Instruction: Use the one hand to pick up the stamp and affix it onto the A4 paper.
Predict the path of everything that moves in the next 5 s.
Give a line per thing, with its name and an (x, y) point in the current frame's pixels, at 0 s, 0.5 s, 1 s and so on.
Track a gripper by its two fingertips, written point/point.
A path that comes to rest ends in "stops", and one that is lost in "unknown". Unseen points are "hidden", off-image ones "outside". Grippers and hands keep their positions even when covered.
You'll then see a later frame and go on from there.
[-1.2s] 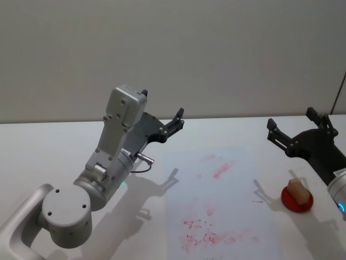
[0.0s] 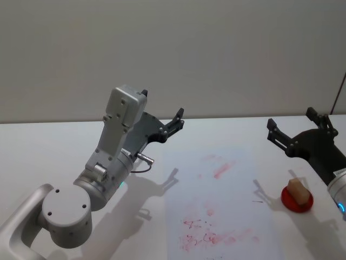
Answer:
wooden stamp: (298, 191) (298, 191) (298, 191) (298, 191) (299, 191) (299, 191) (301, 191) (299, 189) (280, 181) (262, 177) (253, 185)
white A4 paper with red marks: (217, 208) (217, 208) (217, 208) (217, 208) (217, 208) (217, 208) (217, 208) (217, 208) (217, 208) (216, 208) (209, 207)
robot's right gripper: (270, 124)/(306, 113) (270, 124)/(306, 113) (282, 140)/(318, 128) (298, 169)/(334, 157) (291, 188)/(324, 175) (288, 196)/(319, 183) (294, 194)/(312, 186) (299, 192)/(306, 189) (282, 178)/(290, 174) (261, 182)/(267, 177) (253, 200)/(259, 195)

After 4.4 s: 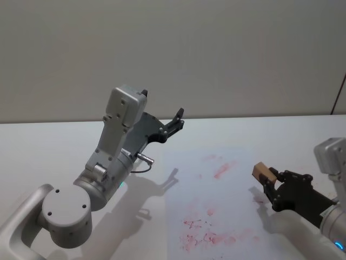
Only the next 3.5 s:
wooden stamp: (264, 175) (255, 183) (245, 192) (252, 177) (269, 148) (291, 161) (303, 178) (301, 181)
white A4 paper with red marks: (217, 208) (210, 207) (204, 207) (201, 205) (200, 203) stops
robot's right gripper: (263, 178)/(269, 174) (255, 199)/(262, 195) (242, 203)/(248, 199) (240, 184)/(246, 180) (264, 146)/(272, 143) (289, 166)/(296, 163) (302, 182)/(309, 179) (297, 186)/(304, 182)

